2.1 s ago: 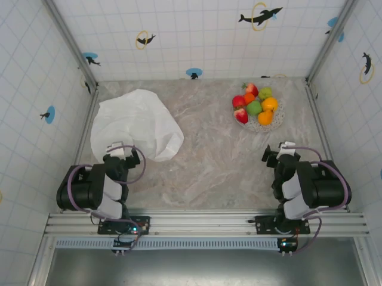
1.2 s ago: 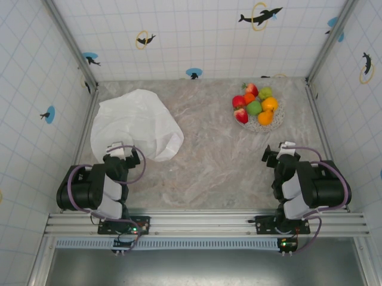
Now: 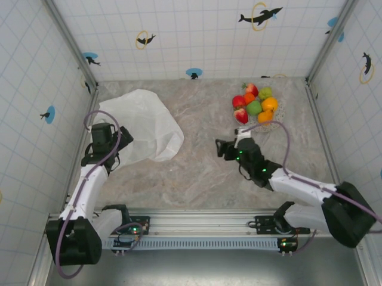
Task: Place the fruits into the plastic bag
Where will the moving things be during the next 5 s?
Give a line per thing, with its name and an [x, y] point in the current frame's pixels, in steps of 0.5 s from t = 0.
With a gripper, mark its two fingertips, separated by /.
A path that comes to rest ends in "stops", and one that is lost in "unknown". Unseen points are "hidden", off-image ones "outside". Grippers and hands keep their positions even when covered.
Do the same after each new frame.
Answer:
white plastic bag: [135, 127] [135, 127] [139, 127] [160, 127] [180, 128] [184, 131] [185, 132] [188, 133] [179, 143] [173, 145] [173, 143]
robot's left gripper: [109, 143]/[126, 131] [116, 164]/[130, 156] [125, 160]/[125, 160] [126, 148]/[134, 143] [145, 136]/[162, 137] [177, 134]/[195, 143] [191, 130]/[199, 133] [177, 110]/[177, 110] [173, 124]/[173, 124] [168, 127]/[168, 127] [168, 124]/[168, 124]
robot's right gripper: [217, 140]/[235, 139] [175, 152]/[191, 151] [172, 148]/[174, 148] [200, 126]/[200, 126] [207, 132]/[207, 132] [210, 132]/[210, 132] [212, 133]/[212, 133] [229, 123]/[229, 123] [218, 121]/[222, 120] [206, 122]/[222, 117] [235, 118]/[253, 113]

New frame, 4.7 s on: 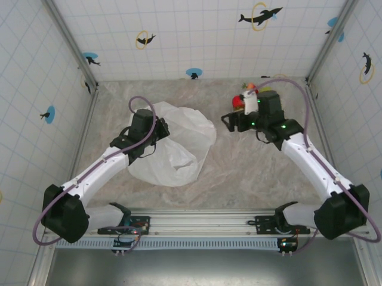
white plastic bag: [173, 144] [174, 143] [174, 143] [174, 143] [174, 143] [174, 144] [175, 146] [180, 151] [194, 152] [194, 151] [192, 148]
red strawberry: [241, 115] [241, 115] [241, 115] [241, 115] [243, 114] [245, 112] [218, 137] [209, 151] [210, 148] hidden hidden
robot's left gripper: [167, 125]/[167, 125] [169, 124]/[169, 124] [169, 124]/[169, 124] [169, 124]/[169, 124] [169, 124]/[169, 124] [170, 125]/[170, 125] [172, 126]/[172, 126] [181, 131]/[181, 131] [197, 131]/[197, 131] [199, 132]/[199, 132] [196, 129]/[196, 129]
robot's right gripper: [222, 119]/[239, 113] [235, 121]/[253, 116] [233, 117]/[249, 111] [232, 118]/[246, 112] [234, 117]/[244, 113] [238, 113]/[248, 109] [214, 141]/[223, 133] [203, 156]/[211, 148] [204, 149]/[214, 146] [191, 144]/[202, 145] [181, 143]/[194, 144]

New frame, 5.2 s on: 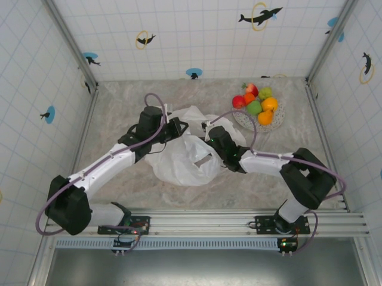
white plastic bag: [191, 147] [187, 145] [184, 147] stops
yellow-orange pear: [266, 117] [266, 117] [266, 117] hidden [266, 117] [266, 117] [266, 117] [265, 118] [268, 116] [244, 128] [212, 154]
robot's left gripper: [187, 125]/[187, 125] [177, 126]/[177, 126] [176, 127]/[176, 127] [175, 128]/[175, 128] [176, 128]/[176, 128] [177, 129]/[177, 129] [177, 129]/[177, 129] [177, 129]/[177, 129] [177, 129]/[177, 129] [178, 129]/[178, 129] [181, 133]/[181, 133]
robot's right gripper: [184, 142]/[197, 141] [197, 149]/[212, 145] [202, 143]/[216, 137] [230, 126]/[247, 122] [263, 113]/[283, 116] [260, 117]/[279, 120] [258, 117]/[275, 118] [257, 116]/[271, 117] [260, 113]/[273, 114] [231, 130]/[242, 126] [206, 158]/[215, 149]

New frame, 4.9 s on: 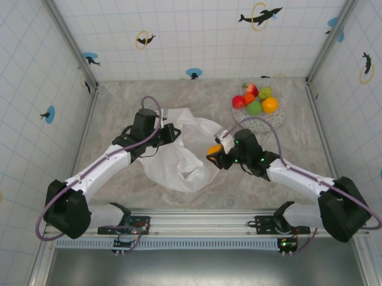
yellow-orange pear: [215, 153] [202, 156] [197, 148] [192, 145] [187, 142] [182, 141] stops
robot's right gripper: [207, 157]/[216, 148] [195, 158]/[205, 151] [189, 146]/[200, 145] [176, 136]/[190, 138] [176, 141]/[191, 140] [189, 153]/[205, 144] [202, 161]/[215, 147] [220, 129]/[235, 120] [242, 113]/[264, 109] [246, 107]/[266, 100] [245, 107]/[262, 99]

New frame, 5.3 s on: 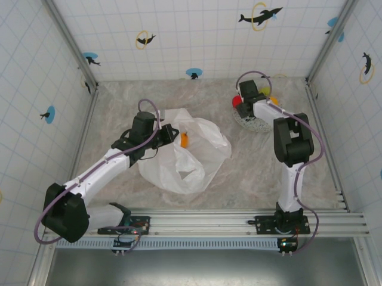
round green fruit: hidden hidden hidden [247, 114] [217, 145] [201, 156] [193, 150] [189, 147] stops
robot's right gripper: [245, 109]/[261, 101] [245, 111]/[260, 103] [246, 109]/[258, 103] [239, 113]/[252, 109] [210, 148]/[219, 139] [194, 160]/[203, 151] [187, 154]/[197, 148] [177, 142]/[188, 138] [172, 146]/[186, 140] [179, 153]/[194, 144] [189, 164]/[203, 152]

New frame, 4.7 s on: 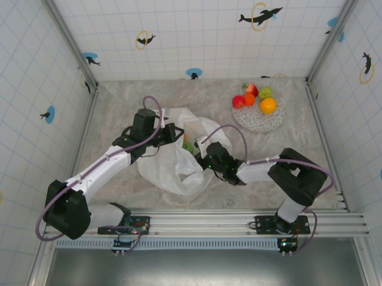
robot's right gripper: [183, 158]/[198, 148] [195, 167]/[208, 154] [207, 165]/[219, 152] [219, 138]/[235, 126] [237, 123]/[258, 117] [254, 115]/[276, 112] [257, 106]/[278, 103] [258, 105]/[277, 100] [259, 105]/[276, 100] [261, 107]/[276, 102] [261, 103]/[276, 100]

